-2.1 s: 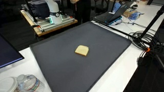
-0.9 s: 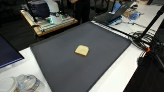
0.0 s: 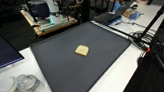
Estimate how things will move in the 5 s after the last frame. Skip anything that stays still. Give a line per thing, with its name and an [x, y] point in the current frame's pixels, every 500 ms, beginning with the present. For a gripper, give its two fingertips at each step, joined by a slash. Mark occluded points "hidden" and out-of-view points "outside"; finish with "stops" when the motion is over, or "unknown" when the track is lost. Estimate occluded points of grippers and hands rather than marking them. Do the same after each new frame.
gripper: [69, 21]/[79, 19] [69, 29]/[79, 26] [69, 30]/[79, 28] [66, 33]/[75, 30] [63, 41]/[74, 37] [63, 49]/[74, 43] [68, 52]/[78, 45] [78, 52]/[85, 44] [88, 50]/[92, 42] [97, 46]/[98, 39] [101, 42]/[100, 35]

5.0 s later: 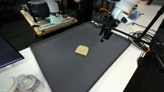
gripper: [101, 42]/[100, 35] [100, 38]/[102, 34] [99, 36]/[104, 35] [99, 31]/[107, 33] [97, 28]/[105, 32] [96, 26]/[104, 29] [92, 27]/[99, 29] [81, 31]/[89, 31] [66, 34]/[75, 32] [68, 28]/[76, 24] [55, 29]/[65, 23]

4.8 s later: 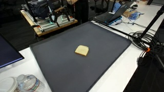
gripper: [59, 27]/[68, 21] [59, 32]/[68, 25] [68, 36]/[77, 29] [71, 42]/[80, 36] [71, 50]/[80, 47] [71, 52]/[80, 50] [73, 53]/[80, 51] [77, 52]/[80, 52] [79, 52]/[79, 52] stops

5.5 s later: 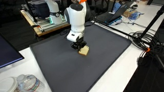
gripper: [78, 51]/[79, 51] [78, 51]/[79, 50] [75, 50]/[82, 49] [74, 47]/[84, 45] [78, 43]/[86, 41] [82, 41]/[87, 40] [87, 44]/[90, 42] [88, 47]/[90, 45] [88, 43]/[92, 42] [88, 38]/[94, 38] [83, 35]/[91, 34]

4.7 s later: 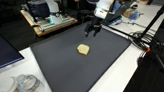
gripper: [86, 37]/[94, 36] [80, 34]/[89, 33] [75, 33]/[83, 30] [80, 29]/[89, 25] [68, 33]/[77, 28] [62, 37]/[70, 32] [63, 43]/[72, 38] [63, 49]/[72, 43] [65, 53]/[74, 46] [69, 55]/[79, 48] [73, 55]/[84, 50]

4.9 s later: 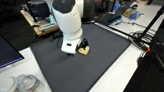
gripper: [73, 55]/[83, 50] [77, 54]/[87, 49] [83, 51]/[92, 47] [88, 49]/[94, 46] [92, 47]/[97, 44] [96, 41]/[100, 41] [97, 38]/[101, 40] [99, 36]/[103, 38] [98, 34]/[102, 35] [93, 30]/[97, 31] [87, 28]/[92, 28]

